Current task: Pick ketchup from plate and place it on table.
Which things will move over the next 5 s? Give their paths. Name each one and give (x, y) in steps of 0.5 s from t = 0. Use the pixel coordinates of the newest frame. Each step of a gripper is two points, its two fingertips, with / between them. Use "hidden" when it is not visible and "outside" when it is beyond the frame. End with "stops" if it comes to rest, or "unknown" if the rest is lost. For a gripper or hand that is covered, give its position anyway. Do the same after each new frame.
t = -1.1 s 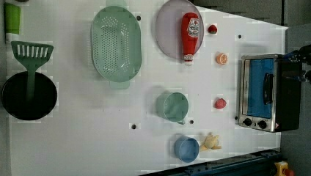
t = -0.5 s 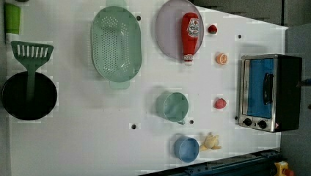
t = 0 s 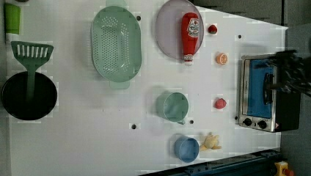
red ketchup bottle: (190, 36) (190, 36) (190, 36) (190, 36) (190, 36) (191, 34) (193, 32) (206, 38) (248, 41) (254, 60) (233, 86)
black robot gripper: (255, 66)/(270, 88) (230, 61)/(244, 76) (204, 56)/(219, 64) (189, 47)/(204, 52) (181, 38)/(197, 42) (180, 34)/(196, 37) (182, 32)/(197, 34) (195, 37)/(209, 39) (235, 39)/(249, 41) (240, 58)/(255, 60) (220, 84)/(235, 87)

